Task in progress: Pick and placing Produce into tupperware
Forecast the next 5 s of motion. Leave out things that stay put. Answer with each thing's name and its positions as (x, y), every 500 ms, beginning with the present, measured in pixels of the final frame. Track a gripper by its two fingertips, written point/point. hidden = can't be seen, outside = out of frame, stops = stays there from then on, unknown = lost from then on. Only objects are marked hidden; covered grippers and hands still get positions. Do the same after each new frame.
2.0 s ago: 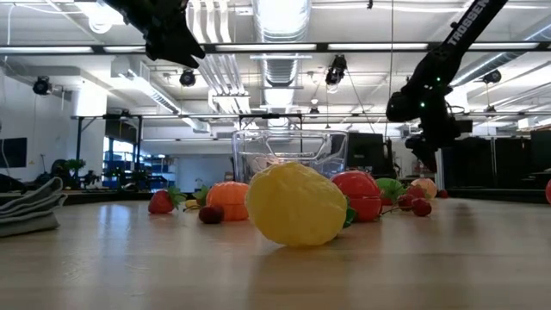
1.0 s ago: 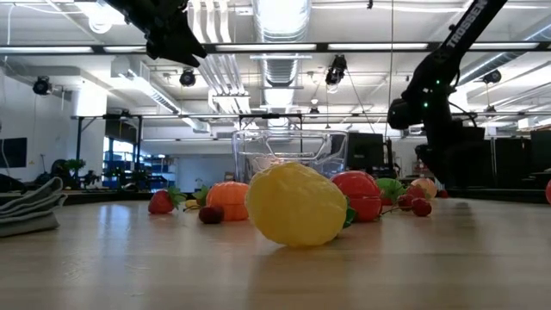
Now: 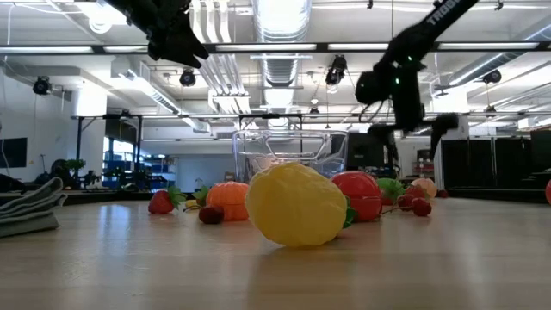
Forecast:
robot's left gripper: (201, 65)/(207, 58) (200, 63)/(206, 56) (198, 61)/(204, 53) (197, 59)/(203, 52) (196, 61)/(202, 53) (196, 62)/(202, 54) (192, 59)/(198, 51) (200, 72)/(208, 63) (214, 75)/(223, 66) (222, 76)/(231, 68) (224, 80)/(233, 73)
robot's right gripper: (401, 160)/(434, 157) (412, 159)/(441, 148) (418, 178)/(444, 163) (430, 183)/(456, 167) (433, 188)/(450, 180) (420, 171)/(434, 165) (427, 170)/(435, 170) (425, 180)/(431, 181) (449, 177)/(447, 178) (454, 190)/(452, 192) (440, 166)/(445, 168)

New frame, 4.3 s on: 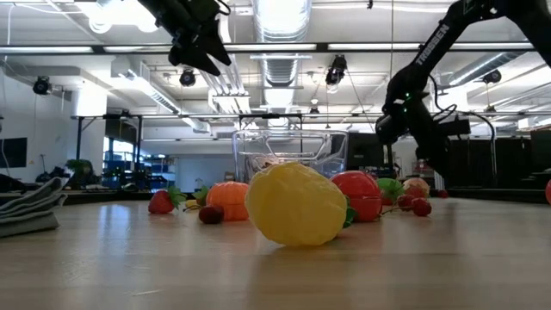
peach: (416, 189) (416, 189) (416, 189) (418, 189) (426, 189) (434, 189) (437, 189) (419, 188) stops
robot's left gripper: (219, 74)/(229, 66) (223, 80)/(233, 72) (227, 82)/(236, 74) (226, 77)/(234, 70) (218, 83)/(225, 76) (216, 85)/(223, 79) (219, 82)/(226, 76) (222, 78)/(230, 72) stops
robot's right gripper: (456, 183)/(455, 185) (453, 183)/(454, 184) (423, 126)/(436, 130) (353, 88)/(367, 96) (359, 96)/(375, 99) (401, 174)/(418, 172) (427, 180)/(444, 176) (410, 188)/(427, 186) (406, 169)/(422, 166) (418, 167)/(435, 163) (396, 178)/(427, 173)

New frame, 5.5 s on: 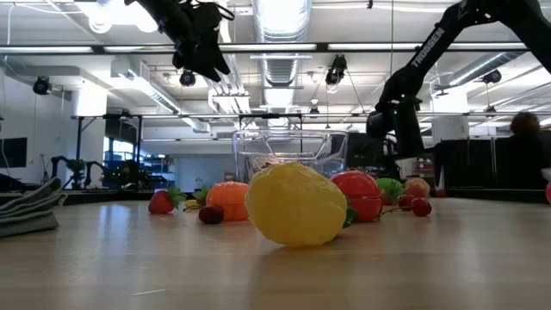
peach: (417, 189) (418, 189) (415, 189) (347, 147) hidden hidden hidden (254, 189) stops
robot's left gripper: (219, 80)/(227, 74) (220, 79)/(228, 73) (220, 79)/(228, 74) (220, 79)/(228, 73) (212, 86)/(219, 81) (213, 86)/(219, 81) (213, 86)/(219, 81) (216, 84)/(222, 79) (216, 83)/(223, 79) (220, 80)/(227, 75) (218, 79)/(225, 74)
robot's right gripper: (405, 193)/(437, 188) (408, 193)/(433, 189) (404, 191)/(426, 188) (344, 147)/(368, 152) (285, 120)/(311, 134) (343, 131)/(376, 130) (423, 167)/(454, 158) (422, 181)/(448, 177) (399, 175)/(422, 176) (368, 138)/(392, 140) (439, 150)/(455, 150)

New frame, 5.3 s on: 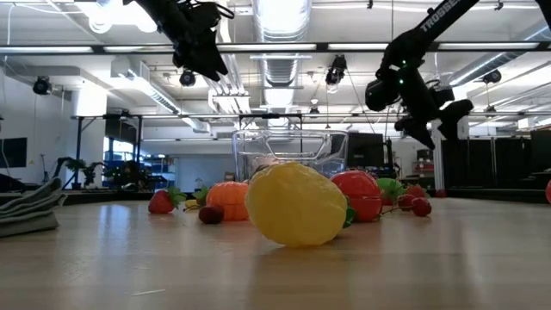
robot's left gripper: (218, 79)/(225, 74) (217, 79)/(224, 74) (216, 80)/(223, 76) (213, 83)/(220, 78) (213, 83)/(220, 78) (212, 83)/(218, 78) (210, 85)/(215, 80) (210, 84)/(216, 80) stops
robot's right gripper: (437, 149)/(459, 147) (465, 177)/(482, 173) (451, 187)/(466, 188) (458, 186)/(469, 188) (441, 186)/(460, 185) (389, 171)/(413, 168) (406, 145)/(431, 143) (334, 114)/(348, 129) (357, 178)/(377, 185) (387, 181)/(407, 181) (383, 183)/(402, 183)

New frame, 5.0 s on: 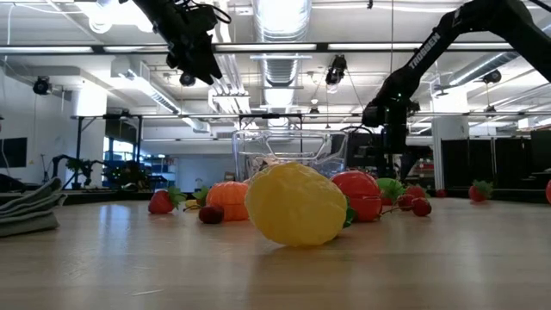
robot's left gripper: (212, 82)/(219, 78) (212, 82)/(219, 78) (212, 83)/(219, 78) (211, 84)/(218, 80) (211, 84)/(218, 80) (206, 88)/(212, 85) (200, 92)/(205, 89) (200, 92)/(205, 88) (194, 86)/(199, 82) stops
robot's right gripper: (383, 183)/(402, 183) (406, 173)/(429, 169) (423, 181)/(446, 176) (439, 190)/(460, 185) (454, 181)/(471, 178) (452, 187)/(468, 186) (451, 187)/(465, 187) (425, 190)/(445, 190) (432, 190)/(444, 193) (451, 193)/(455, 196) (439, 197)/(446, 197)

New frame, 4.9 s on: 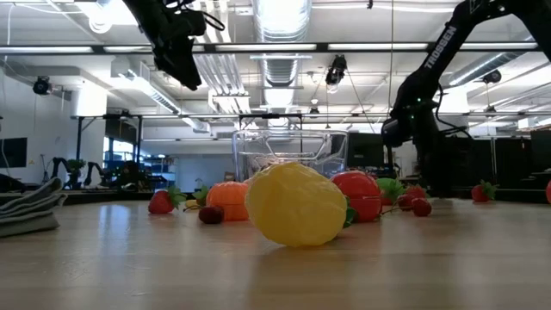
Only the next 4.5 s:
robot's left gripper: (195, 88)/(199, 84) (192, 88)/(196, 84) (194, 90)/(198, 86) (204, 93)/(210, 89) (217, 94)/(224, 90) (215, 31)/(217, 13) (173, 47)/(175, 29) (153, 86)/(159, 72) (147, 137)/(154, 128) (146, 146)/(153, 138)
robot's right gripper: (442, 200)/(448, 199) (466, 167)/(480, 166) (469, 186)/(484, 185) (460, 197)/(479, 194) (457, 197)/(475, 195) (457, 197)/(475, 195) (457, 197)/(474, 195) (457, 197)/(474, 195) (454, 196)/(471, 195) (448, 186)/(465, 182)

